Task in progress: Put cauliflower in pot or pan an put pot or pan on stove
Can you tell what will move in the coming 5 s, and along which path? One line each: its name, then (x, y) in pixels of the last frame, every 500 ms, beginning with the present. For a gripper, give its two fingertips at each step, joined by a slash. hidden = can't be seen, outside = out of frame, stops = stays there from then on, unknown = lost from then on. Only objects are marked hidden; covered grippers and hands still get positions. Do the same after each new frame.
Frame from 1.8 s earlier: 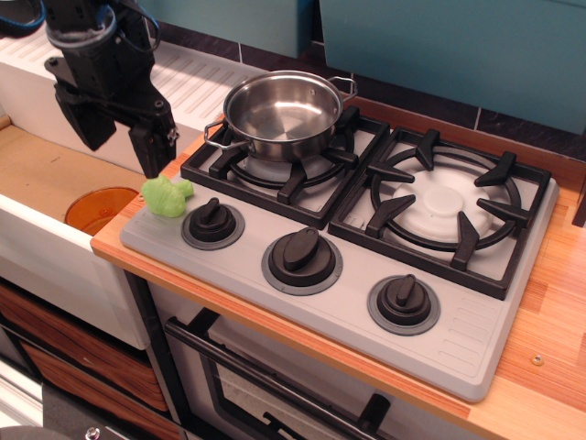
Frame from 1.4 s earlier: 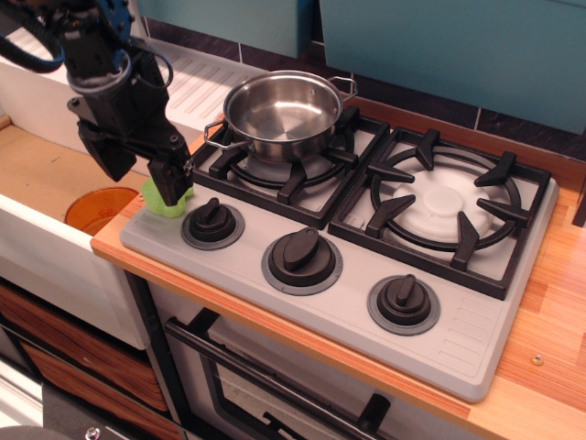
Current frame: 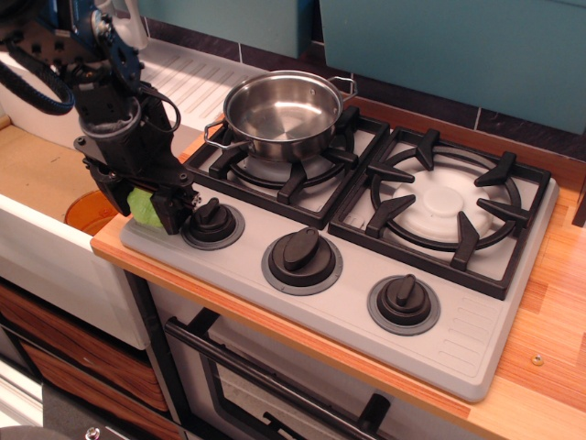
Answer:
green toy cauliflower: (151, 206) (170, 127) (190, 49) (223, 79) (244, 104) (252, 114) (257, 121) stops
black robot gripper: (125, 215)/(172, 234) (145, 139)/(192, 157) (164, 62)/(212, 80) (197, 92)/(246, 109) (217, 115)/(267, 133) (211, 108)/(268, 128) (206, 83)/(268, 104) (205, 61)/(268, 80) (204, 78)/(269, 98) (224, 104)/(292, 122) (259, 114)/(328, 130)

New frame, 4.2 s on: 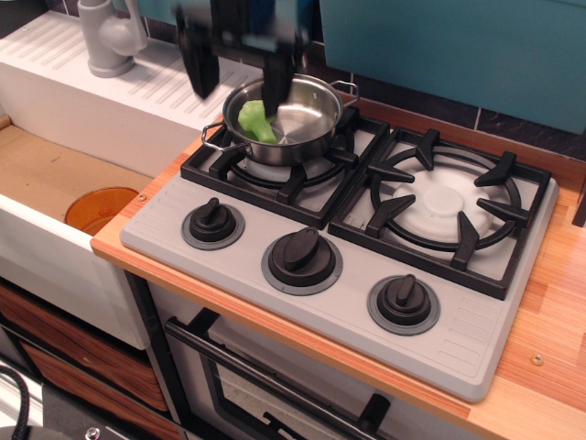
green toy cauliflower: (257, 121) (257, 121) (257, 121) (259, 122) (264, 124) (273, 126) (289, 123) (306, 120) (361, 112) (399, 151) (408, 165)
steel pot with two handles: (282, 119) (282, 119) (282, 119) (283, 120) (289, 124) (298, 126) (317, 122) (336, 119) (393, 111) (432, 147) (440, 159)
black robot gripper: (203, 97)/(270, 117) (238, 108)/(306, 126) (273, 119)/(343, 134) (304, 129)/(370, 142) (319, 139)/(361, 148) (336, 146)/(359, 153) (361, 141)/(382, 149) (387, 137)/(405, 145) (450, 131)/(468, 139) (482, 170)/(500, 178) (483, 175)/(511, 184)

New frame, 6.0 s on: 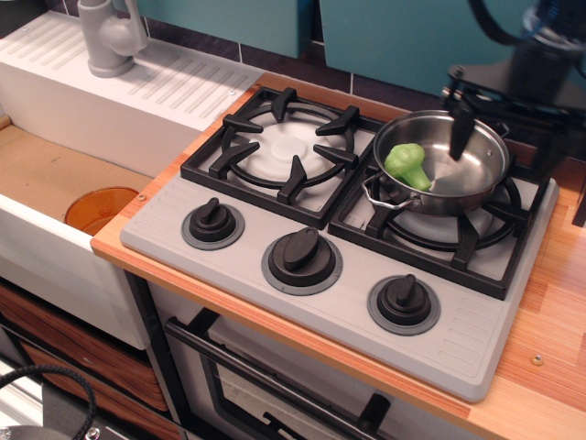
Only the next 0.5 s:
black robot gripper: (455, 159)/(537, 178) (365, 114)/(439, 132)

